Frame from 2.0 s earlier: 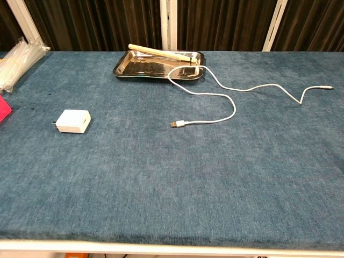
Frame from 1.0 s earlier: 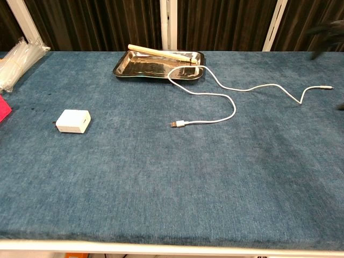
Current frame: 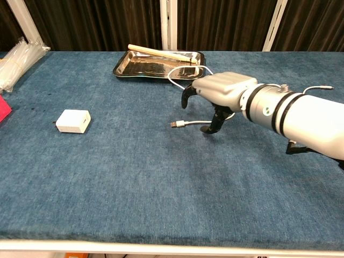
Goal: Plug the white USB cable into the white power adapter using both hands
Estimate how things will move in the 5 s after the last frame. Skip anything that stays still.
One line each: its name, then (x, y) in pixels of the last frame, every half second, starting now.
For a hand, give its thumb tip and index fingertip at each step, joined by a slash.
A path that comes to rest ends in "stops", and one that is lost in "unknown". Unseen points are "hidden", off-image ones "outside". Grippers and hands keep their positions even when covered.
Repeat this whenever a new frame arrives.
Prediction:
white USB cable: (230, 92) (230, 94) (231, 95) (232, 96) (232, 96) (232, 95) (233, 92) (235, 87) (237, 83) (239, 80) (240, 81)
left robot hand: outside outside outside outside outside outside outside outside (37, 107)/(74, 59) (81, 125)/(115, 84) (73, 132)/(105, 97)
right robot hand: (202, 129)/(184, 107) (202, 143)/(187, 127) (209, 144)/(196, 133) (211, 145)/(199, 136) (209, 149)/(200, 142) (208, 142)/(202, 136) (209, 129)/(202, 123) (217, 102)/(211, 95) (228, 73)/(222, 66) (237, 63)/(230, 56) (241, 65)/(235, 58)

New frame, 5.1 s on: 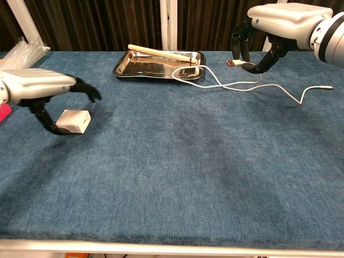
white USB cable: (240, 82) (240, 83) (239, 84) (234, 85) (227, 86) (223, 87) (221, 87) stops
white power adapter: (73, 121) (73, 121) (77, 119) (93, 101) (114, 87) (126, 84) (131, 83) (136, 84) (136, 87) (137, 84) (138, 83)
left robot hand: (69, 133)/(101, 99) (64, 131)/(88, 109) (71, 128)/(88, 106) (88, 110)/(101, 88) (112, 97)/(121, 75) (124, 94)/(132, 72) (129, 93)/(137, 71) (134, 94)/(141, 71) (134, 96)/(141, 74) (135, 93)/(141, 72) (136, 91)/(142, 71)
right robot hand: (242, 66)/(236, 59) (240, 69)/(234, 62) (239, 73)/(234, 66) (215, 80)/(210, 73) (184, 83)/(180, 76) (170, 84)/(167, 77) (165, 86)/(162, 79) (162, 87)/(159, 80) (161, 88)/(157, 81) (160, 86)/(157, 81) (157, 86)/(155, 81)

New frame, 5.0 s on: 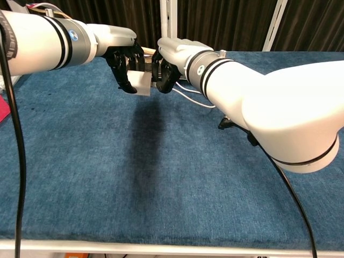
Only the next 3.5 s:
white power adapter: (138, 83) (138, 81) (136, 78) (137, 79) (137, 80) (134, 86) (125, 101) (117, 116)
right robot hand: (157, 86)/(155, 81) (162, 88)/(158, 81) (164, 89)/(162, 82) (163, 88)/(161, 81) (163, 90)/(159, 78) (165, 92)/(157, 72) outside outside

